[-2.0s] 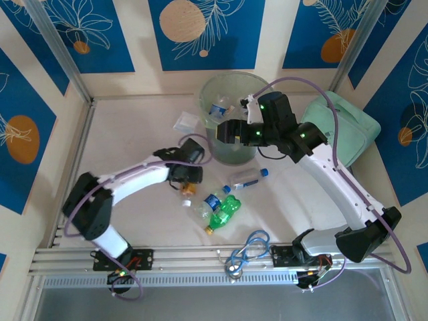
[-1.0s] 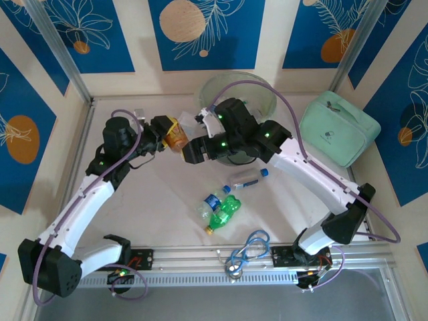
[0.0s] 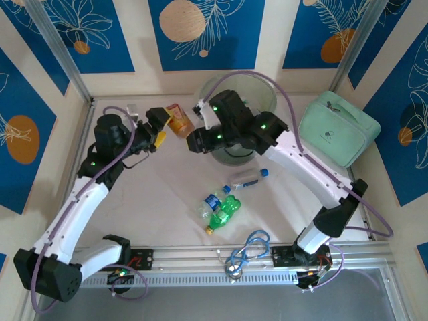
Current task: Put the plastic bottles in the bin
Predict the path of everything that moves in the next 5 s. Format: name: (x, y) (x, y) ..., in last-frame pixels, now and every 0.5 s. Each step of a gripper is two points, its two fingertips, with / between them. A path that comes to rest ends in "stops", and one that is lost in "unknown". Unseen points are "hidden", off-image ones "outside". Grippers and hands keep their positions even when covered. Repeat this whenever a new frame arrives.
orange drink bottle with white cap: (181, 124) (221, 88) (231, 91) (233, 103) (235, 112) stops
clear bottle with blue cap and narrow label: (247, 179) (247, 179) (247, 179) (247, 179) (247, 179) (247, 179) (247, 179) (247, 179) (252, 177) (248, 165) (239, 138)
robot's left gripper: (164, 132)/(171, 114) (149, 133)/(162, 120) (153, 143)/(165, 131) (158, 149)/(171, 138) (171, 155)/(185, 150) (180, 162)/(193, 158) (184, 164)/(197, 160) (186, 165)/(198, 162) (185, 165)/(197, 162) (186, 153)/(202, 151) (185, 149)/(202, 148)
robot's right gripper: (190, 143)/(195, 141) (230, 102)/(236, 102) (239, 104)/(258, 104) (247, 99)/(266, 101) (274, 151)/(287, 161) (269, 164)/(277, 176) (263, 165)/(270, 176) (262, 168)/(267, 177) (269, 165)/(272, 172) (262, 157)/(267, 161) (252, 104)/(258, 107)

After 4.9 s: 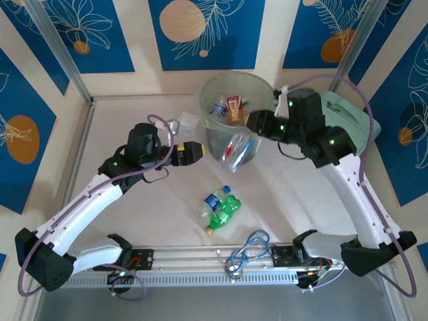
clear bottle with blue cap and narrow label: (239, 149) (241, 92) (245, 94) (247, 98) (241, 90) stops
robot's left gripper: (187, 151)/(204, 149) (181, 152)/(198, 150) (182, 154)/(199, 151) (183, 155)/(200, 151) (183, 159)/(199, 156) (185, 171)/(201, 171) (196, 191)/(213, 197) (190, 176)/(208, 182) stops
robot's right gripper: (249, 120)/(255, 122) (252, 67)/(259, 70) (260, 70)/(269, 73) (255, 78)/(273, 83) (245, 89)/(256, 91) (235, 104)/(247, 105) (241, 161)/(259, 163) (232, 194)/(250, 203) (227, 198)/(243, 208) (227, 201)/(240, 209) (226, 197)/(238, 203)

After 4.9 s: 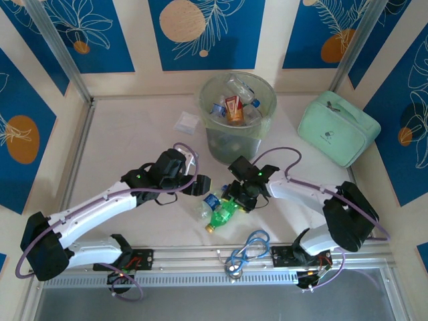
green bottle with yellow cap: (224, 213) (220, 185) (235, 124) (243, 109) (246, 111) (249, 115) stops
water bottle with wide blue label: (212, 202) (212, 202) (212, 202) (212, 202) (212, 202) (212, 202) (212, 202) (212, 202) (215, 202) (219, 206) (220, 209)
robot's left gripper: (191, 179)/(208, 183) (191, 171)/(210, 175) (187, 167)/(207, 170) (188, 174)/(208, 177) (189, 178)/(209, 181) (192, 185)/(212, 190) (195, 187)/(214, 193) (197, 188)/(216, 194) (201, 189)/(219, 195) (208, 193)/(227, 203) (213, 198)/(229, 213)
robot's right gripper: (228, 200)/(239, 207) (218, 176)/(231, 178) (243, 103)/(256, 106) (255, 85)/(267, 89) (254, 87)/(272, 93) (245, 93)/(262, 96) (242, 109)/(256, 111) (250, 104)/(263, 107) (249, 97)/(263, 99) (248, 110)/(267, 114) (251, 117)/(271, 121)

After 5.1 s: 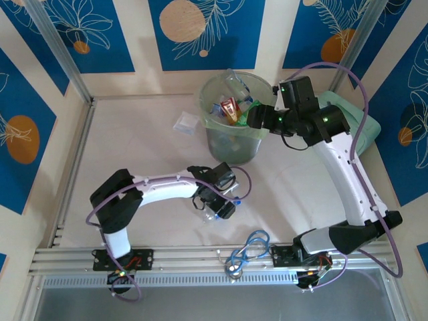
water bottle with wide blue label: (220, 209) (219, 208) (218, 208) (218, 209) (217, 208) (218, 201) (220, 151) (213, 93) (219, 110) stops
robot's left gripper: (213, 199)/(228, 213) (213, 202)/(225, 213) (213, 186)/(227, 197) (208, 198)/(224, 212) (209, 205)/(221, 216) (211, 205)/(220, 213) (220, 131)/(233, 136) (212, 98)/(224, 93) (213, 100)/(231, 89) (166, 113)/(192, 111) (121, 170)/(145, 172)
robot's right gripper: (253, 119)/(272, 123) (262, 119)/(281, 124) (273, 115)/(290, 122) (267, 127)/(285, 135) (268, 130)/(286, 138) (272, 129)/(288, 137) (276, 126)/(292, 135) (274, 128)/(289, 136) (273, 129)/(288, 137) (272, 140)/(292, 148) (295, 177)/(318, 188)

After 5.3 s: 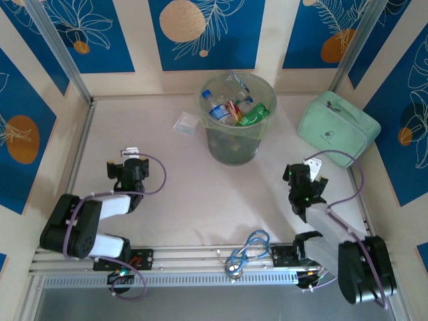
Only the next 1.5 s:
robot's left gripper: (113, 163)/(137, 160) (120, 156)/(143, 155) (122, 154)/(145, 153) (124, 153)/(147, 153)
robot's right gripper: (297, 169)/(321, 178) (277, 154)/(300, 156) (277, 149)/(300, 152) (276, 149)/(298, 151)

